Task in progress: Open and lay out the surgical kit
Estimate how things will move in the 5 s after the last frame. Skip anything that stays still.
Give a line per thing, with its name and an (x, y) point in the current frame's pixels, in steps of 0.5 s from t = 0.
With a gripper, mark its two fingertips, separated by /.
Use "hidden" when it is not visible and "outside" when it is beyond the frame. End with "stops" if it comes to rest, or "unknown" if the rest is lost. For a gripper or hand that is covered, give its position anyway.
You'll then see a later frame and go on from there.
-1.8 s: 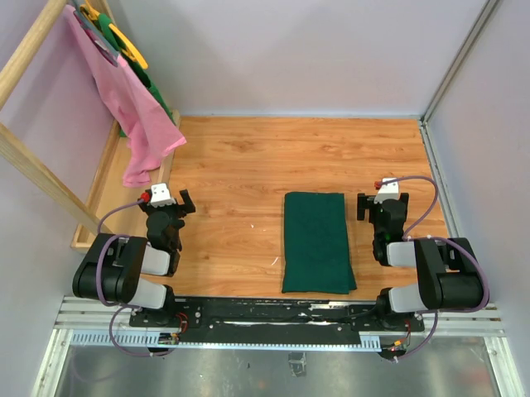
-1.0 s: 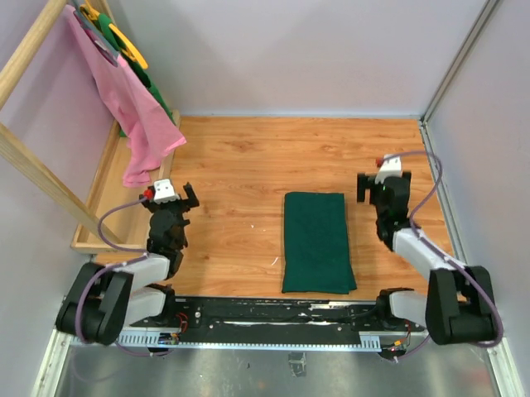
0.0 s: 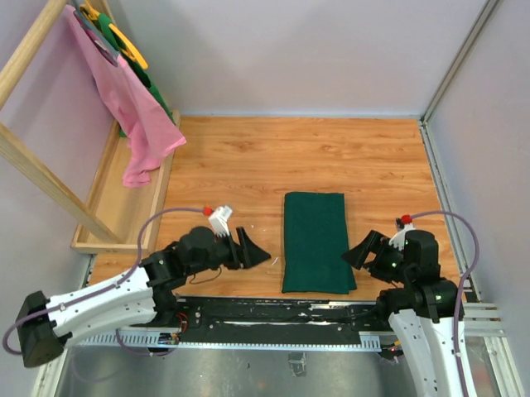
dark green surgical drape: (316, 243) (316, 243) (315, 235) (313, 219) (309, 202) (308, 200) (308, 187) (307, 173) (306, 169) stops
robot's left gripper: (256, 255)/(270, 254) (271, 267)/(281, 266) (297, 250)/(297, 250) (298, 209)/(298, 209) (291, 181)/(293, 180) (273, 201)/(273, 201) (282, 185)/(282, 185) (278, 163)/(278, 163) (253, 154)/(275, 150) (314, 171)/(336, 179) (322, 188)/(341, 198)
robot's right gripper: (344, 255)/(363, 264) (341, 261)/(352, 270) (341, 254)/(345, 258) (338, 223)/(342, 226) (333, 205)/(336, 207) (336, 207)/(338, 209) (334, 200)/(336, 202) (329, 178)/(332, 180) (328, 157)/(346, 171) (372, 162)/(388, 179) (372, 168)/(387, 184)

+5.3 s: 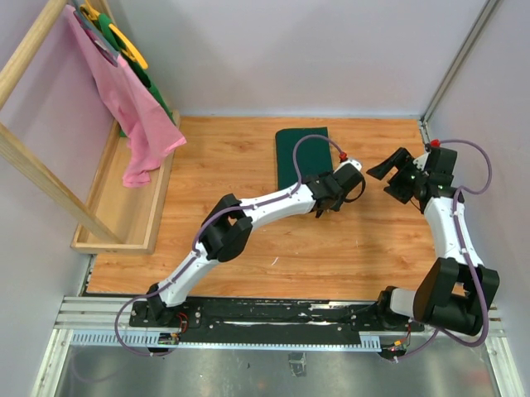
dark green surgical drape: (306, 169) (306, 169) (291, 172) (282, 173) (287, 172) (292, 170) (301, 172) stops
robot's left gripper: (326, 196)/(334, 201) (315, 180)/(315, 180) (231, 178)/(231, 178) (203, 199)/(226, 190) (236, 179)/(236, 179) (236, 182)/(236, 182) (240, 165)/(246, 164) (256, 130)/(273, 127) (259, 142)/(274, 140) stops
robot's right gripper: (369, 171)/(384, 187) (368, 172)/(382, 187) (318, 172)/(338, 176) (287, 195)/(304, 188) (303, 196)/(306, 194) (381, 173)/(382, 173) (389, 174)/(404, 184) (345, 138)/(357, 144) (318, 136)/(327, 140) (320, 141)/(322, 142) (323, 138)/(324, 138)

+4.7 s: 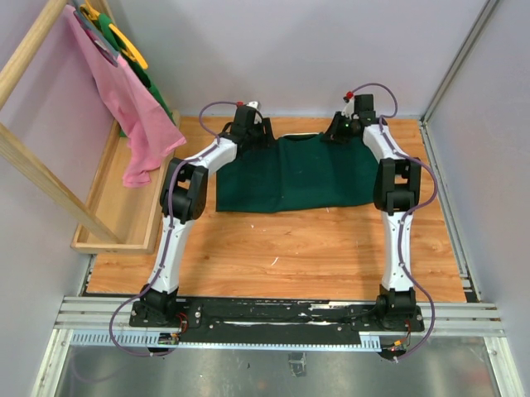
dark green surgical drape: (301, 172) (301, 171) (301, 171) (301, 170) (301, 170) (301, 170) (300, 172) (300, 177) (302, 192) (303, 207) (304, 212)
robot's left gripper: (261, 144)/(275, 143) (261, 142)/(275, 140) (264, 141)/(279, 139) (271, 142)/(287, 140) (272, 146)/(282, 145) (280, 143)/(280, 143) (274, 142)/(274, 142) (282, 189)/(282, 189) (292, 246)/(292, 246) (268, 255)/(292, 255) (222, 165)/(248, 154)
robot's right gripper: (321, 140)/(322, 140) (323, 134)/(325, 134) (321, 133)/(321, 133) (319, 131)/(319, 131) (318, 129)/(318, 129) (318, 127)/(318, 127) (322, 137)/(322, 137) (335, 182)/(335, 182) (355, 242)/(355, 242) (354, 248)/(369, 253) (361, 154)/(381, 160)

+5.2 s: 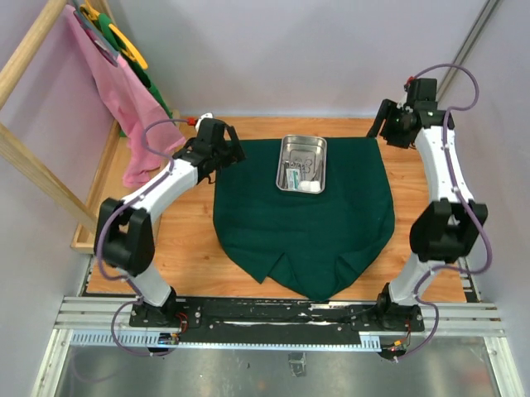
dark green surgical drape: (304, 212) (304, 212) (304, 212) (304, 211) (303, 204) (302, 192) stops
steel instrument tray: (301, 164) (301, 164) (301, 164) (301, 163) (301, 159) (301, 148) stops
robot's left gripper: (217, 164)/(241, 154) (214, 163)/(235, 155) (211, 160)/(231, 154) (220, 157)/(220, 157) (227, 145)/(227, 145) (222, 139)/(222, 139) (215, 137)/(224, 134) (220, 169)/(229, 166) (245, 243)/(250, 242) (257, 254)/(263, 253) (260, 251)/(260, 251)
robot's right gripper: (369, 135)/(387, 142) (376, 145)/(389, 152) (372, 152)/(384, 158) (370, 157)/(372, 158) (372, 152)/(372, 152) (372, 141)/(372, 141) (367, 134)/(379, 142) (323, 156)/(339, 157) (316, 208)/(331, 206) (316, 220)/(330, 217) (314, 224)/(328, 222)

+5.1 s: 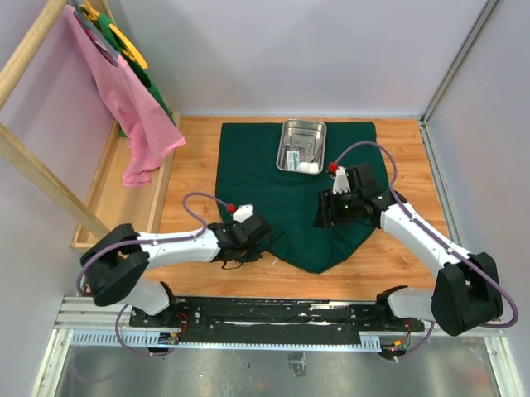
robot's left gripper: (255, 256)/(255, 256) (223, 270)/(223, 270) (213, 267)/(226, 264) (240, 239)/(251, 238) (249, 237)/(258, 237) (252, 237)/(260, 237) (254, 238)/(262, 237) (252, 236)/(260, 235) (252, 236)/(259, 236) (252, 234)/(258, 234) (255, 230)/(262, 230)
robot's right gripper: (314, 224)/(328, 221) (316, 225)/(329, 222) (315, 232)/(339, 227) (334, 231)/(361, 234) (340, 237)/(367, 243) (353, 242)/(365, 246) (353, 239)/(370, 246) (349, 236)/(361, 241) (350, 234)/(354, 235) (358, 233)/(358, 233) (347, 238)/(362, 245)

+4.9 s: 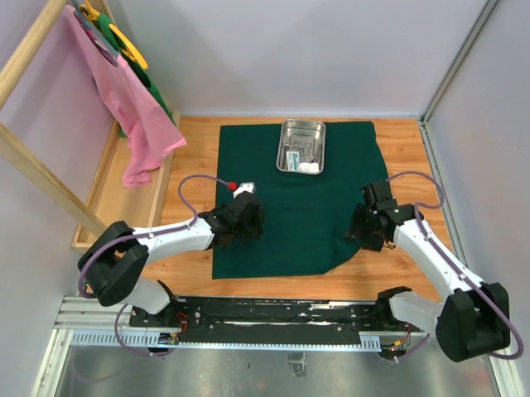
steel instrument tray: (301, 146) (301, 146) (301, 146) (301, 146) (301, 147) (301, 148) (301, 148) (301, 148) (301, 148) (303, 152) (306, 156)
robot's left gripper: (255, 231)/(261, 231) (252, 230)/(265, 230) (249, 229)/(267, 229) (249, 228)/(267, 229) (256, 229)/(273, 230) (259, 228)/(276, 229) (249, 227)/(268, 227) (230, 227)/(249, 225) (223, 230)/(242, 227) stops
robot's right gripper: (348, 239)/(363, 246) (343, 236)/(354, 242) (350, 235)/(350, 235) (366, 235)/(366, 235) (381, 254)/(381, 254) (388, 237)/(402, 236) (356, 228)/(379, 231) (346, 225)/(369, 230) (326, 152)/(337, 153) (317, 170)/(323, 170) (327, 195)/(328, 195)

